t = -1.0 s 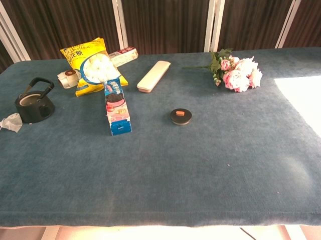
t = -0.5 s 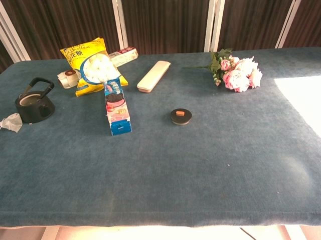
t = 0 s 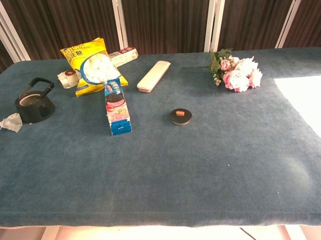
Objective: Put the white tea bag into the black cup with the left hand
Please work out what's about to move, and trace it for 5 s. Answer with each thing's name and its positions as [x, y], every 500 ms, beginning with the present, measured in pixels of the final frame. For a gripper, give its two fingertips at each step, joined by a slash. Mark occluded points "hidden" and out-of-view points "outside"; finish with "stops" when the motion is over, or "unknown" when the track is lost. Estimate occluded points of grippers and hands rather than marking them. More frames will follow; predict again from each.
white tea bag: [12, 122] [12, 122] [12, 122] [12, 122] [12, 117] [22, 93] [28, 93] [33, 101] stops
black robot gripper: outside outside outside outside outside outside outside [7, 40]/[3, 78] [6, 74]/[0, 110] [3, 97]/[0, 134] outside

